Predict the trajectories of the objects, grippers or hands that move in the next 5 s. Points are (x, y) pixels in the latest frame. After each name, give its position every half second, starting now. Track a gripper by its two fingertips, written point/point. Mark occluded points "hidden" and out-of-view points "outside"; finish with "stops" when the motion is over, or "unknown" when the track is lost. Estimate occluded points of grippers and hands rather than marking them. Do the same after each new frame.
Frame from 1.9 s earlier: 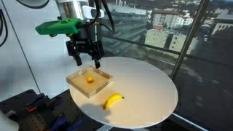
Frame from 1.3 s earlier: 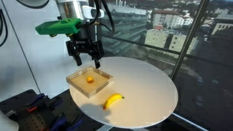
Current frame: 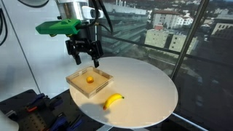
gripper: (96, 68)/(80, 65) (94, 64)/(78, 60) (96, 63)/(81, 57) (102, 62)/(87, 57) (106, 64)/(91, 58) (111, 66)/(96, 61) (116, 71)/(101, 66) (117, 76)/(104, 71) (120, 81)/(107, 75) stops

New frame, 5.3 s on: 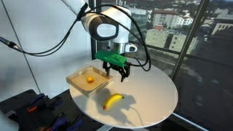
gripper: (121, 81)/(108, 76) (120, 81)/(107, 76) (121, 80)/(108, 75) (126, 79)/(113, 74) (126, 81)/(114, 75) (123, 83)/(113, 77) (122, 86)/(111, 80) (120, 88)/(110, 82) (120, 89)/(110, 83) (122, 92)/(112, 86) (121, 95)/(111, 89)

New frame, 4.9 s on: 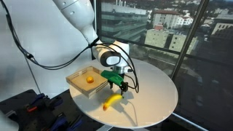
gripper: (121, 94)/(112, 89) (121, 97)/(111, 91) (120, 99)/(111, 93) (120, 101)/(111, 95) (122, 101)/(112, 95) (121, 101)/(112, 95) (121, 100)/(111, 94) (120, 99)/(111, 94) (120, 100)/(110, 94) (120, 100)/(110, 94) (118, 100)/(109, 95)

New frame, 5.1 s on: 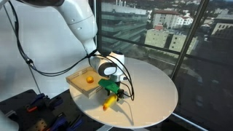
yellow banana: (112, 100) (113, 100) (113, 99) (113, 95) (113, 91) (113, 88) (113, 85) (112, 85) (112, 86) (114, 85) (116, 81)
gripper: (117, 101)/(109, 96) (115, 100)/(111, 98) (116, 99)/(111, 96) (116, 96)/(111, 93) (115, 92)/(111, 90) (116, 88)/(111, 86) (116, 86)/(111, 83) (115, 86)/(111, 84) (115, 87)/(110, 85) (116, 85)/(112, 83) (119, 81)/(114, 79)

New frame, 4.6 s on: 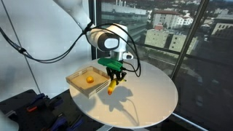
yellow banana: (114, 84) (117, 80) (115, 75) (113, 72) (111, 70) (110, 68) (109, 67) (109, 68) (107, 67) (105, 66) (102, 64)
gripper: (117, 84)/(112, 82) (119, 80)/(115, 78) (118, 75)/(113, 74) (116, 72)/(111, 71) (114, 70)/(109, 69) (112, 69)/(107, 67) (111, 68)/(106, 67) (111, 68)/(106, 67) (109, 68)/(104, 67) (107, 66)/(102, 65) (104, 64)/(99, 64)

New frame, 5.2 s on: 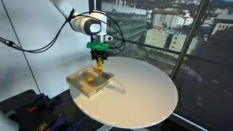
yellow banana: (100, 64) (99, 64) (98, 63) (97, 63) (95, 65) (95, 67) (96, 68) (96, 69) (96, 72) (95, 75) (95, 79)
gripper: (102, 64)/(98, 63) (100, 64)/(95, 63) (99, 64)/(94, 63) (99, 64)/(94, 63) (97, 65)/(92, 64) (97, 67)/(92, 66) (98, 68)/(93, 67) (98, 69)/(93, 69) (97, 70)/(93, 70) (97, 71)/(93, 70) (100, 70)/(91, 69)

